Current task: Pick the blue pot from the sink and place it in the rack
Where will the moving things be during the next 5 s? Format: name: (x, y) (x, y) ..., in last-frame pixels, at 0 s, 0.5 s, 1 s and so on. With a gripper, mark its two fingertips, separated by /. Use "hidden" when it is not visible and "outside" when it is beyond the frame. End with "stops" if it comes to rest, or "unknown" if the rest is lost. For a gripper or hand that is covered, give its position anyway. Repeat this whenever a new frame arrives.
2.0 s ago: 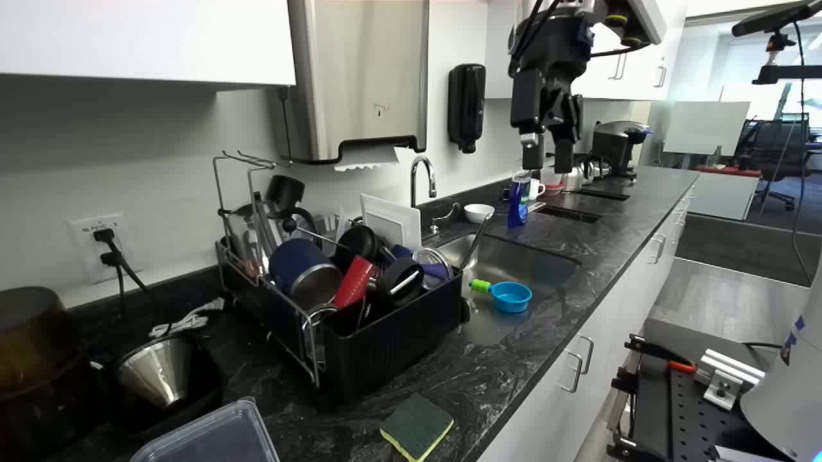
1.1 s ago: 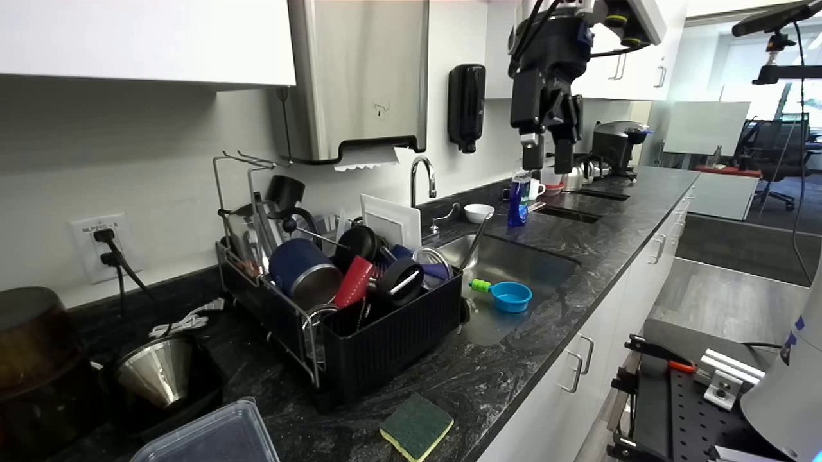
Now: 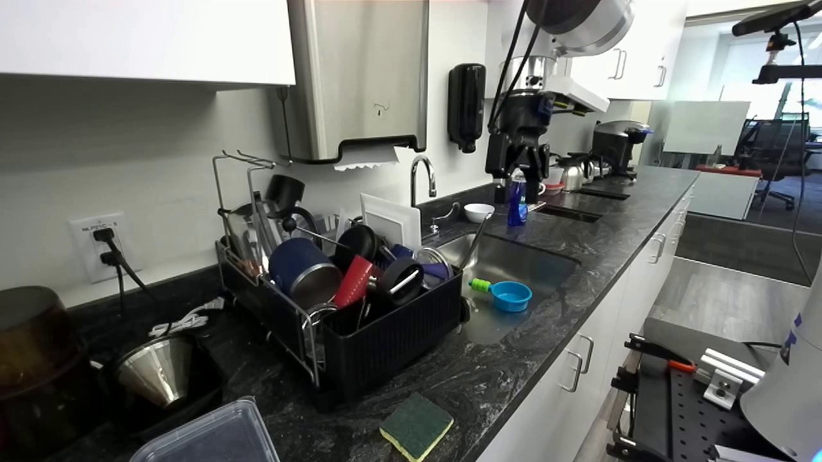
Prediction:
gripper: (529, 204)/(503, 204) (518, 209)/(493, 209) (520, 211)/(495, 213) (517, 209)/(492, 212) (512, 204)/(486, 206) (505, 208)/(483, 212) (505, 214)/(486, 219) (502, 221)/(484, 227) (499, 234)/(479, 239) stops

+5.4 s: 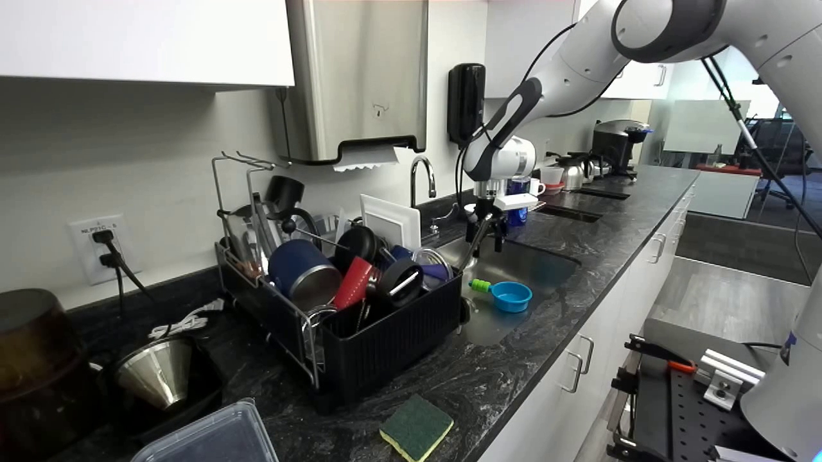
gripper: (497, 251)/(478, 257) (496, 275)/(478, 282) (488, 285)/(473, 292) (482, 293)/(470, 300) (476, 298)/(467, 307) (472, 293)/(465, 305) (472, 289)/(466, 302) (478, 284)/(471, 297) (482, 282)/(475, 294) (489, 276)/(481, 288) (485, 276)/(471, 286)

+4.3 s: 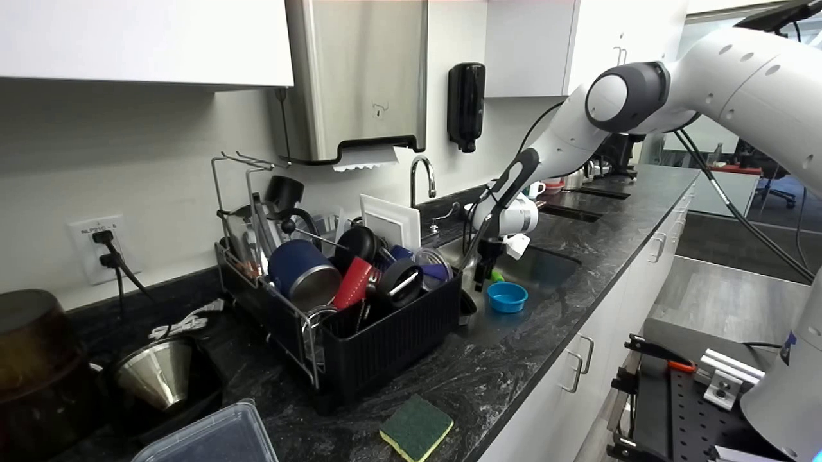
gripper: (486, 279)/(479, 291) (489, 276)/(479, 287) (481, 273)/(466, 282) (490, 258)/(480, 269) (506, 259)/(507, 271) (506, 261)/(511, 273) (504, 266)/(513, 276) (496, 273)/(515, 281) (490, 268)/(510, 275) stops

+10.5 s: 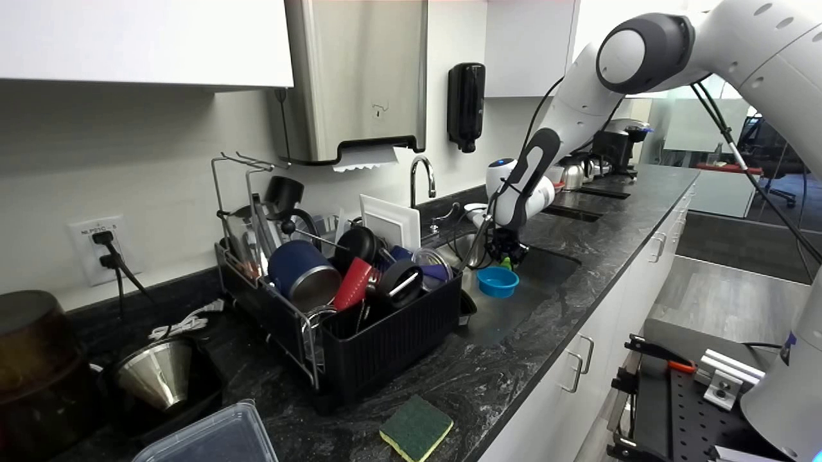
blue pot with green handle: (498, 278) (491, 274) (488, 266) (483, 257) (484, 257) (490, 263) (496, 261) (495, 267) (488, 262) (486, 257) (483, 252)
gripper: (503, 270)/(512, 272) (503, 267)/(511, 270) (506, 261)/(514, 265) (503, 254)/(509, 258) (507, 257)/(512, 262) (512, 262)/(519, 266) (515, 260)/(524, 264) (514, 265)/(523, 268) (505, 259)/(515, 263) (500, 249)/(510, 253) (500, 250)/(510, 254)

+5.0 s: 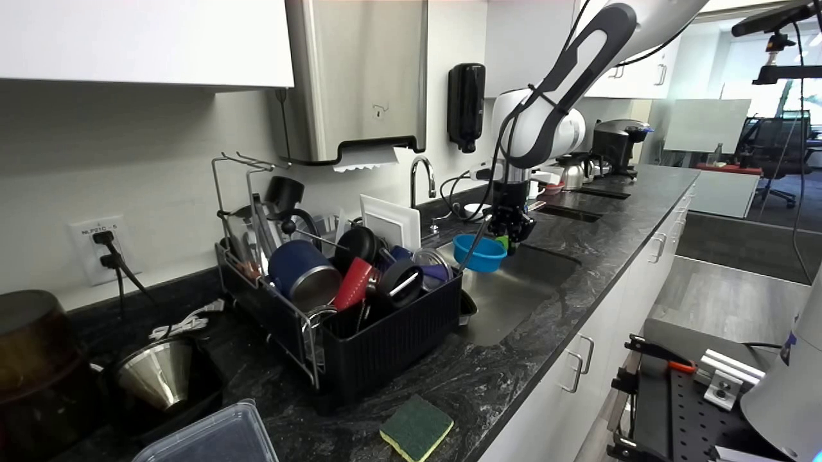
blue pot with green handle: (483, 252) (482, 250) (471, 231) (479, 183) (486, 135) (478, 150) (452, 154) (425, 173) (409, 189) (403, 200) (397, 211)
gripper: (500, 250)/(510, 254) (500, 250)/(510, 254) (488, 231)/(498, 235) (483, 165)/(494, 169) (512, 144)/(524, 148) (515, 168)/(525, 170) (496, 181)/(501, 178) (467, 192)/(466, 187) (448, 222)/(444, 218) (434, 230)/(427, 225) (429, 233)/(422, 228)

